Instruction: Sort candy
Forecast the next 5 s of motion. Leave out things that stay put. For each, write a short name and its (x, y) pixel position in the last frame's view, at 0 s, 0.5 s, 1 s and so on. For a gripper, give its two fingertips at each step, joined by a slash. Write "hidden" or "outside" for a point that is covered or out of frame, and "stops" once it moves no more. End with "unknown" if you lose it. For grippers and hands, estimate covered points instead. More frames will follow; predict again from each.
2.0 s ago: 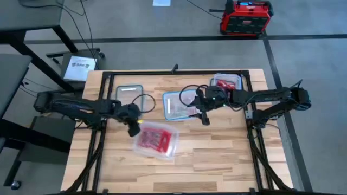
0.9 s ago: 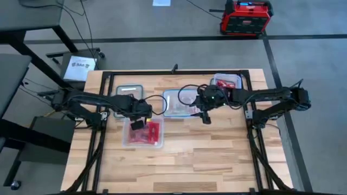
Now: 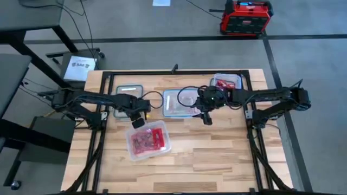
clear container with red candy bars: (148, 140) (148, 140) (150, 139) (150, 139) (146, 139) (146, 139) (146, 139) (147, 142) (156, 143) (167, 143) (179, 144)
clear lid with blue rim: (129, 101) (130, 100) (133, 99) (131, 100) (126, 98) (133, 96) (142, 98) (138, 99) stops
left gripper: (144, 120)/(146, 116) (142, 119)/(145, 114) (140, 116)/(143, 113) (140, 116)/(143, 113) (139, 112)/(141, 109) (144, 109)/(146, 106) (144, 108)/(147, 105) (143, 110)/(147, 105) (148, 120)/(152, 115) (155, 133)/(157, 128) (161, 145)/(162, 141)
right gripper: (192, 116)/(190, 107) (192, 115)/(190, 105) (192, 113)/(191, 104) (194, 115)/(192, 106) (193, 115)/(192, 106) (189, 112)/(188, 102) (186, 106)/(185, 96) (182, 106)/(181, 97) (184, 108)/(183, 99) (187, 111)/(186, 101) (191, 113)/(190, 103)

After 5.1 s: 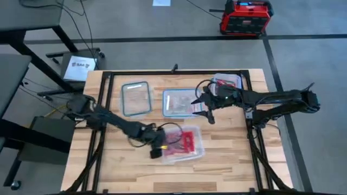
clear lid with blue rim: (136, 99) (136, 99) (136, 99) (136, 99) (137, 97) (138, 94) (140, 97) (146, 94) (157, 90) (168, 91) (179, 93)
left gripper: (162, 148)/(163, 144) (149, 124)/(151, 115) (138, 119)/(139, 108) (139, 121)/(140, 110) (143, 119)/(143, 111) (146, 118)/(146, 109) (148, 120)/(148, 110) (147, 119)/(149, 108) (149, 112)/(150, 107) (154, 113)/(155, 110) (158, 117)/(159, 114)
right gripper: (192, 113)/(190, 103) (194, 114)/(192, 105) (191, 118)/(190, 109) (189, 118)/(188, 108) (189, 118)/(188, 108) (189, 118)/(188, 108) (189, 118)/(188, 108) (190, 114)/(189, 105) (193, 104)/(193, 94) (195, 97)/(196, 86) (196, 92)/(198, 80)

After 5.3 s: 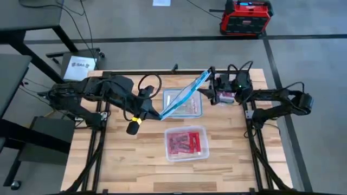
clear container with red candy bars: (187, 144) (187, 144) (187, 144) (187, 144) (187, 144) (187, 144) (187, 144) (187, 144) (188, 143) (192, 142) (197, 141)
clear lid with blue rim: (185, 95) (187, 99) (181, 97) (184, 116) (187, 133) (187, 137) (187, 142) (187, 143) (189, 142) (193, 141) (197, 140)
left gripper: (161, 120)/(162, 117) (161, 122)/(162, 119) (154, 112)/(154, 108) (151, 118)/(150, 110) (150, 123)/(147, 113) (152, 125)/(149, 116) (154, 127)/(150, 119) (154, 128)/(150, 119) (158, 128)/(155, 120) (168, 130)/(166, 122) (178, 132)/(178, 124)
right gripper: (197, 89)/(200, 77) (198, 95)/(195, 87) (197, 99)/(198, 96) (202, 117)/(203, 115) (206, 132)/(207, 130) (205, 137)/(205, 135) (204, 142)/(204, 140) (204, 142)/(204, 141) (205, 141)/(206, 139) (209, 138)/(209, 137) (212, 136)/(213, 134)

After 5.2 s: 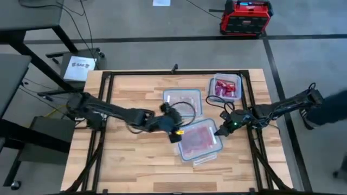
left gripper: (182, 132)/(183, 125) (187, 138)/(187, 132) (191, 141)/(191, 136) (192, 141)/(192, 136) (190, 143)/(190, 139) (183, 148)/(184, 143) (179, 152)/(179, 147) (179, 153)/(179, 148) (182, 147)/(182, 142) (183, 139)/(183, 134) (186, 134)/(186, 129)
right gripper: (214, 135)/(214, 133) (214, 135)/(214, 133) (217, 135)/(217, 133) (217, 134)/(217, 130) (205, 135)/(203, 126) (191, 141)/(188, 132) (182, 145)/(179, 136) (181, 144)/(178, 136) (182, 143)/(179, 135) (188, 141)/(186, 133) (201, 138)/(200, 130)

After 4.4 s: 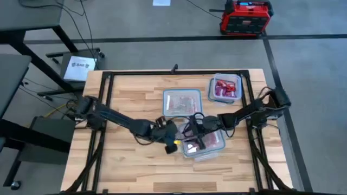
clear container with red candy bars: (202, 139) (202, 139) (194, 141) (162, 145) (162, 144) (162, 142) (163, 140) (160, 142) stops
clear lid with blue rim: (202, 139) (202, 139) (194, 140) (162, 145) (162, 143) (162, 141) (163, 140) (160, 142) (160, 143) stops
left gripper: (182, 142)/(182, 137) (185, 132)/(185, 127) (186, 142)/(186, 137) (175, 145)/(175, 140) (177, 149)/(177, 143) (178, 150)/(178, 145) (177, 150)/(178, 145) (177, 150)/(177, 145) (168, 149)/(168, 144) (159, 148)/(159, 143) (150, 147)/(150, 142)
right gripper: (184, 141)/(182, 133) (200, 139)/(199, 131) (204, 134)/(204, 125) (205, 135)/(204, 125) (193, 141)/(192, 132) (188, 144)/(186, 135) (187, 144)/(185, 136) (181, 144)/(180, 136) (177, 145)/(176, 137) (174, 146)/(173, 137) (171, 147)/(169, 138)

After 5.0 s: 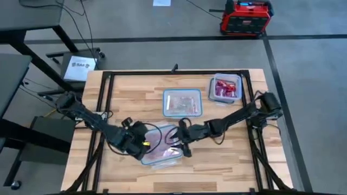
clear container with red candy bars: (159, 145) (178, 146) (181, 144) (181, 143) (185, 142) (191, 141) stops
clear lid with blue rim: (159, 145) (178, 146) (181, 144) (181, 143) (185, 142) (191, 140) stops
left gripper: (150, 147)/(150, 142) (165, 155)/(165, 150) (162, 154)/(162, 148) (164, 153)/(164, 149) (166, 151)/(166, 147) (170, 148)/(169, 144) (172, 149)/(171, 145) (175, 149)/(174, 145) (177, 148)/(177, 144) (178, 148)/(178, 144) (180, 147)/(180, 144)
right gripper: (171, 147)/(169, 138) (182, 136)/(180, 127) (175, 146)/(173, 138) (168, 148)/(167, 139) (165, 148)/(166, 139) (167, 146)/(168, 138) (172, 145)/(172, 136) (175, 144)/(174, 135) stops

